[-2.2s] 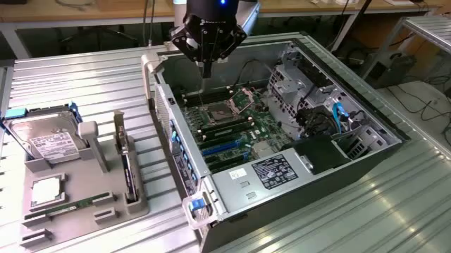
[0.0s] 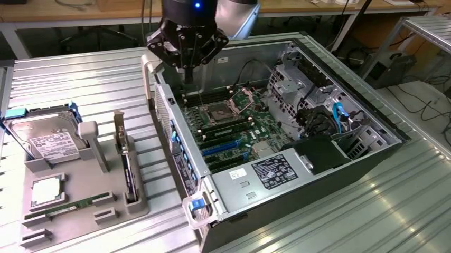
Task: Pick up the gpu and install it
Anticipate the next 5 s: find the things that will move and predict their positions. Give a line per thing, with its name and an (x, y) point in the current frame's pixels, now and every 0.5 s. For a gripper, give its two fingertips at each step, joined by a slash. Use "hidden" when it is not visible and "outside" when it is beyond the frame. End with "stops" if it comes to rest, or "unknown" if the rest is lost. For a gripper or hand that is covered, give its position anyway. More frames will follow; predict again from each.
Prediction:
gripper: (185, 82)/(185, 82) (167, 88)/(167, 88) (150, 92)/(150, 92) (132, 96)/(132, 96) (114, 104)/(113, 104) (107, 111)/(106, 111) (107, 111)/(106, 111) (107, 111)/(106, 111) (107, 111)/(106, 111) (108, 117)/(107, 117) (110, 124)/(109, 124)

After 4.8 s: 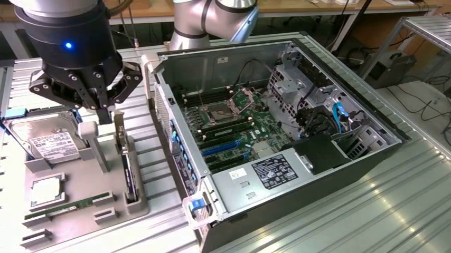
gripper: (108, 122)/(108, 122) (116, 126)/(106, 128) (123, 128)/(102, 132) (125, 132)/(103, 135) (126, 135)/(105, 139) (127, 138)/(107, 142) (128, 142)/(108, 145) (129, 145)/(109, 149) (131, 148)/(111, 151) (132, 151)/(113, 155) (133, 154)/(115, 158)

